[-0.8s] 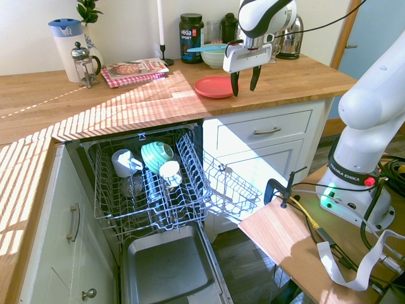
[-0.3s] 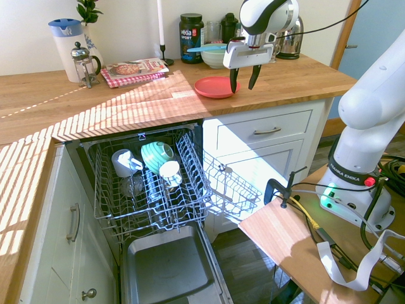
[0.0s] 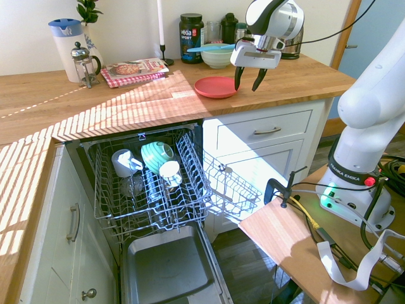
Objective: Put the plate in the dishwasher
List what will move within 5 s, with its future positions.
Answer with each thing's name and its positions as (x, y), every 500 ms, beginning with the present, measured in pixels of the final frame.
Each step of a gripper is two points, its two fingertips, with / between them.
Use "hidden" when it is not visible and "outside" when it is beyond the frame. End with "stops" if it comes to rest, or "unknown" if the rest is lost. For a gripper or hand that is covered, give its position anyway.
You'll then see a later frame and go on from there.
red plate: (217, 87) (217, 87) (216, 87) (213, 88) (211, 88) (207, 77) (180, 68) (153, 125) (136, 164) (134, 179) (132, 193)
robot gripper: (237, 90)/(254, 91) (233, 81)/(248, 86) (229, 84)/(241, 88) (227, 88)/(235, 90) (229, 88)/(233, 88) (223, 70)/(226, 68) (190, 56)/(192, 54) (148, 115)/(148, 116) (122, 157)/(120, 159) (118, 171)/(116, 174) (115, 186)/(113, 189)

